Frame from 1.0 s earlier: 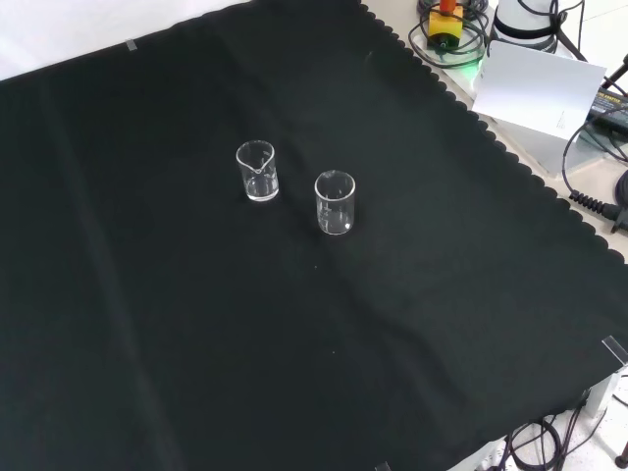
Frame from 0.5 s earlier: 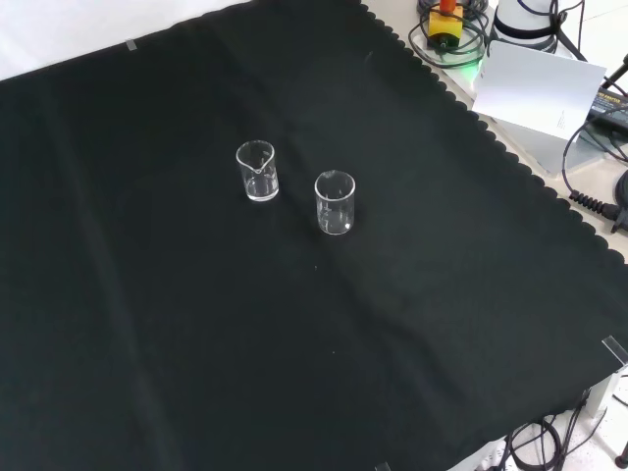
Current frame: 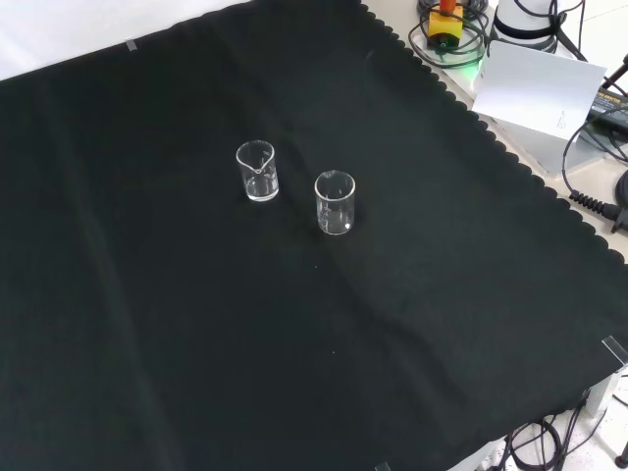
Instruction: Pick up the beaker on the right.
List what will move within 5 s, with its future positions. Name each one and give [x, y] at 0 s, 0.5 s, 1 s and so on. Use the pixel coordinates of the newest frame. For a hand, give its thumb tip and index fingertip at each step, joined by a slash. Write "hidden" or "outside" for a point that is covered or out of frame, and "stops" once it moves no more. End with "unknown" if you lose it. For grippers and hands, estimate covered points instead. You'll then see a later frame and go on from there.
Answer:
white five-fingered robot hand: outside outside outside [272, 47]/[205, 31] [263, 70]/[195, 60] [253, 98]/[182, 95] [242, 126]/[169, 131] [260, 131]/[187, 138] [274, 141]/[203, 150] [284, 151]/[215, 161] [282, 157]/[217, 169]

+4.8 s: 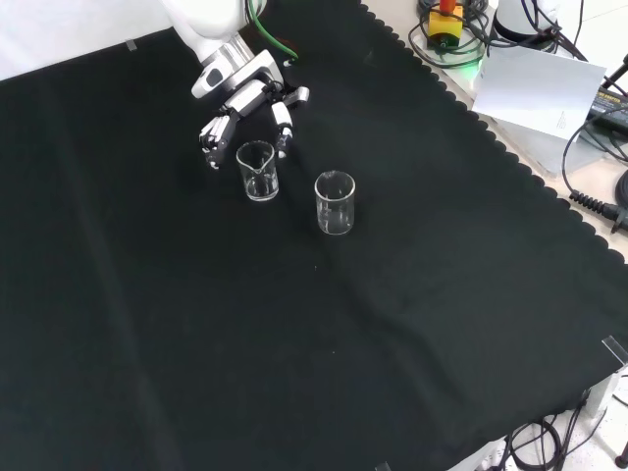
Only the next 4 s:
clear glass beaker with spout: [258, 172] [258, 172] [258, 172] [258, 172] [258, 172] [258, 172] [258, 172] [260, 169] [259, 153]
white five-fingered robot hand: [282, 155]/[216, 166] [282, 160]/[219, 173] [282, 163]/[221, 177] [283, 166]/[224, 179] [283, 169]/[226, 180] [282, 171]/[228, 180] [282, 173]/[231, 180] [284, 174]/[239, 177] [285, 158]/[239, 161]

